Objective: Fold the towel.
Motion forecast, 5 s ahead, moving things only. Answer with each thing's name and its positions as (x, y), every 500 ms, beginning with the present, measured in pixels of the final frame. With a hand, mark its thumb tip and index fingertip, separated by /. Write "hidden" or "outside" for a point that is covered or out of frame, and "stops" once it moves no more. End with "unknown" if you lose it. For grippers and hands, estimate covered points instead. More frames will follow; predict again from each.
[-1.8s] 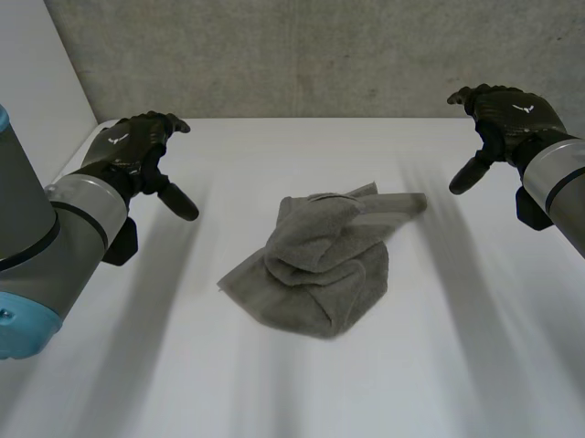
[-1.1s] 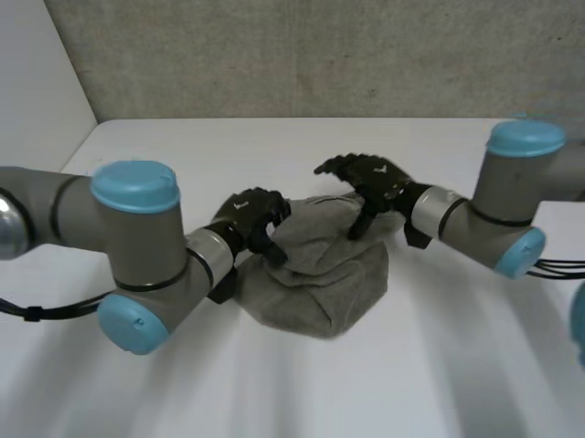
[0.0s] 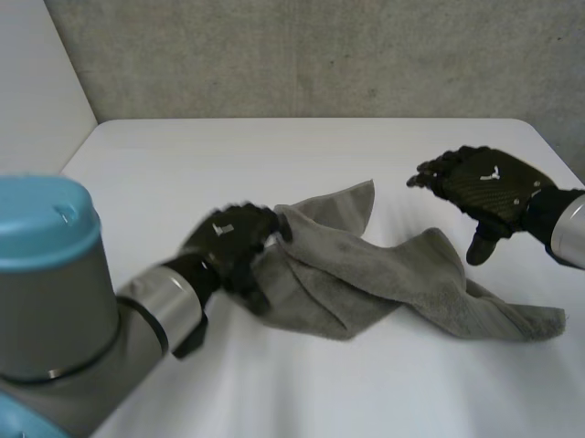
grey towel: (375, 278) (375, 278) (375, 278) (376, 282) (380, 287) (381, 294) (388, 293) (398, 289) stops
left hand: (264, 310)/(289, 239) (278, 248)/(308, 193) (263, 246)/(288, 205) (254, 287)/(277, 258) (249, 302)/(271, 280) (238, 299)/(255, 281) (239, 293)/(257, 267) (254, 283)/(276, 247) (279, 334)/(314, 288) (281, 355)/(304, 308) (285, 339)/(299, 300)
right hand: (473, 260)/(409, 183) (406, 268)/(374, 191) (410, 299)/(377, 224) (416, 296)/(370, 223) (395, 290)/(356, 239) (407, 282)/(381, 258) (454, 254)/(434, 240) (496, 224)/(482, 211) (499, 224)/(484, 213) (489, 221)/(477, 208) (481, 223)/(470, 209)

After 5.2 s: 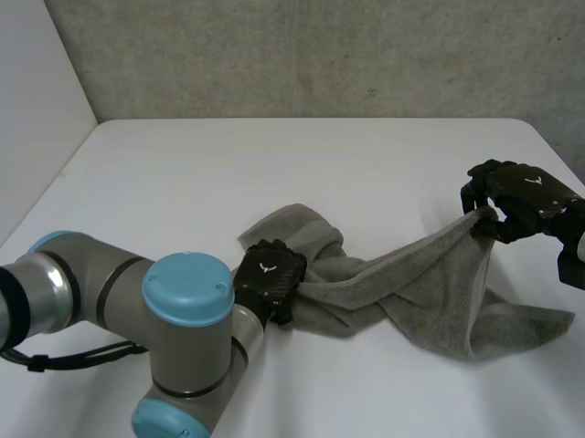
grey towel: (397, 287) (399, 278) (321, 124) (302, 75) (297, 203) (303, 221) (310, 228) (316, 239) (321, 250) (319, 244) (320, 233)
left hand: (287, 322)/(298, 290) (278, 284)/(288, 260) outside (210, 119)/(225, 87) (241, 262)/(256, 240) (221, 276)/(232, 251) (195, 264)/(207, 240) (172, 256)/(185, 235) (148, 248)/(163, 229) (163, 227)/(179, 208) (175, 210)/(195, 174)
right hand: (479, 226)/(468, 212) (488, 212)/(477, 194) outside (454, 117)/(437, 98) (427, 240)/(409, 225) (444, 240)/(431, 224) (459, 235)/(443, 219) (469, 239)/(449, 223) (479, 243)/(455, 227) (448, 202)/(426, 186) (444, 196)/(420, 161)

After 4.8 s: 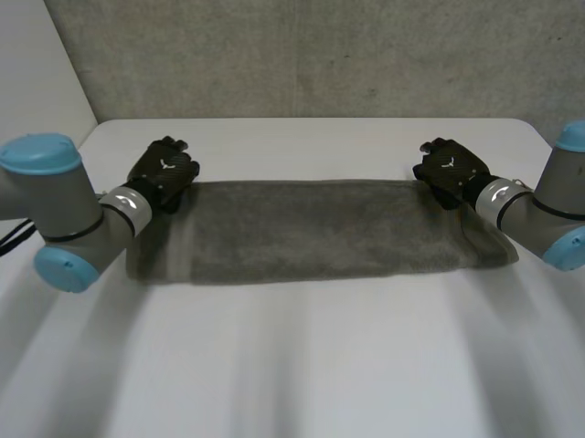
grey towel: (318, 231) (324, 237) (324, 237) (324, 237) (363, 236) (392, 239) (346, 246) (346, 246) (346, 247) (354, 250) (389, 258)
left hand: (178, 203)/(191, 182) (170, 222)/(200, 162) (191, 248)/(211, 173) (199, 264)/(214, 184) (198, 271)/(213, 191) (198, 275)/(213, 193) (216, 277)/(235, 195) (245, 286)/(268, 204) (252, 303)/(275, 226) (252, 306)/(275, 228) (251, 312)/(274, 233)
right hand: (436, 196)/(419, 178) (457, 196)/(422, 137) (485, 246)/(450, 188) (499, 256)/(473, 219) (525, 197)/(511, 176) (471, 176)/(442, 136) (379, 265)/(337, 212) (436, 284)/(412, 247) (417, 288)/(398, 260) (417, 274)/(405, 255) (478, 271)/(466, 253)

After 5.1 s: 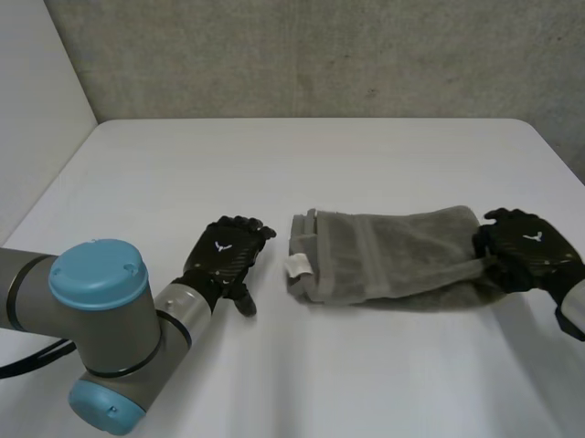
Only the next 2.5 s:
grey towel: (395, 259) (406, 264) (408, 266) (386, 266) (368, 266) (356, 266)
left hand: (250, 313)/(274, 235) (260, 318)/(287, 237) (275, 326)/(305, 244) (243, 297)/(264, 216) (248, 270)/(262, 186) (261, 251)/(272, 162)
right hand: (489, 271)/(477, 254) (511, 296)/(494, 254) (516, 295)/(506, 270) (431, 228)/(416, 208) (399, 242)/(369, 189) (388, 272)/(345, 187)

